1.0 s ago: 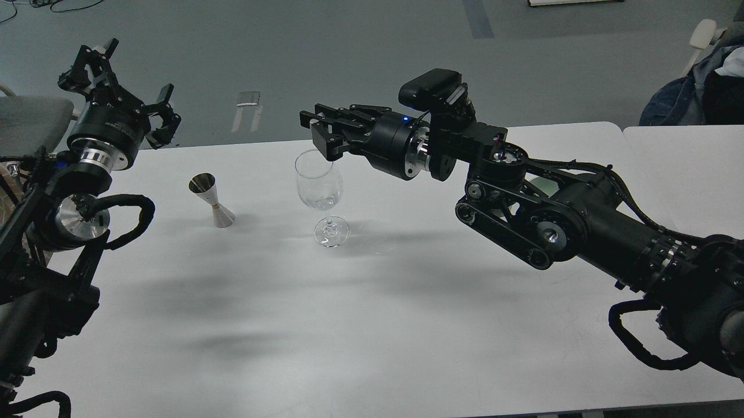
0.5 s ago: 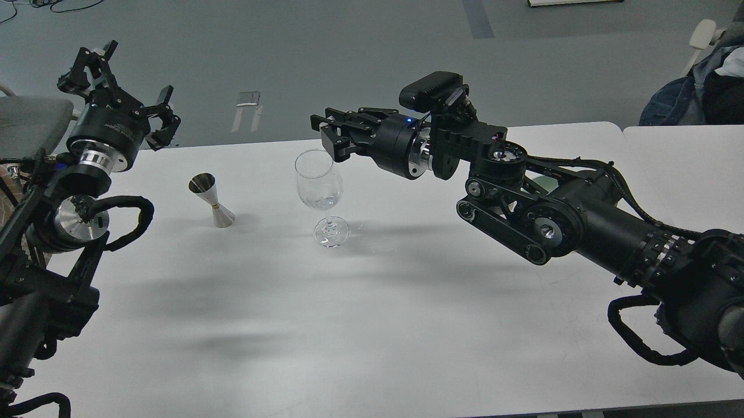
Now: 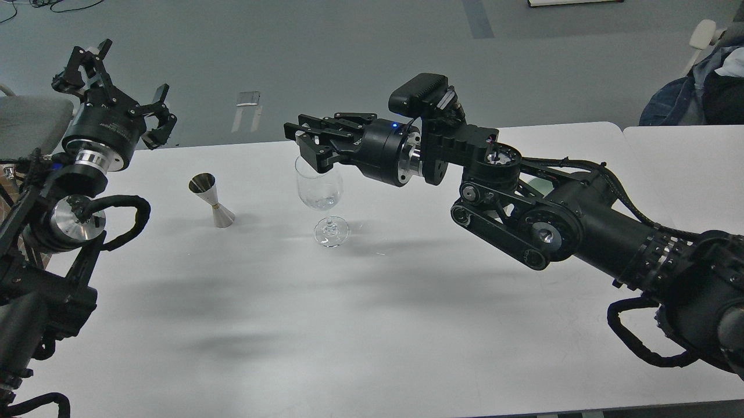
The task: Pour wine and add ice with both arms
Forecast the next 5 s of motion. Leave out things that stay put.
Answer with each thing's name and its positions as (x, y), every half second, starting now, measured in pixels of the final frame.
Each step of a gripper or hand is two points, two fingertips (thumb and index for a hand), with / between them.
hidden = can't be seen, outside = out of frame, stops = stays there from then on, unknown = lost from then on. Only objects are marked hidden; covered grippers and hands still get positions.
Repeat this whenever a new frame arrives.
clear ice cube: (299, 136) (306, 134) (309, 133) (307, 130) (306, 128) (307, 125) (312, 125) (317, 164) (322, 196) stops
left robot hand: (165, 85)/(109, 41) (163, 88)/(108, 44) (162, 88)/(105, 44) (161, 88)/(104, 44) (160, 87)/(102, 44) (160, 87)/(102, 43) (160, 87)/(102, 43) (154, 83)/(93, 40) (139, 73)/(73, 33) (127, 54)/(53, 15) (158, 61)/(93, 20)
right robot hand: (302, 139)/(288, 132) (309, 138)/(297, 132) (311, 136)/(299, 130) (309, 134)/(298, 127) (308, 131)/(296, 124) (309, 129)/(298, 122) (315, 129)/(302, 122) (323, 79)/(310, 69) (340, 18)/(326, 8) outside outside
robot's left gripper: (106, 44)/(161, 84) (105, 48)/(158, 88) (101, 47)/(156, 87) (101, 47)/(155, 87) (100, 47)/(155, 87) (101, 47)/(155, 86) (101, 47)/(155, 86) (98, 46)/(153, 85) (71, 37)/(133, 74) (48, 17)/(119, 51) (72, 46)/(133, 80)
robot's right gripper: (295, 131)/(295, 131) (305, 131)/(305, 131) (299, 133)/(313, 126) (292, 134)/(320, 119) (290, 138)/(328, 117) (291, 133)/(326, 115) (296, 134)/(335, 115) (293, 134)/(333, 114) (328, 4)/(371, 7) outside outside

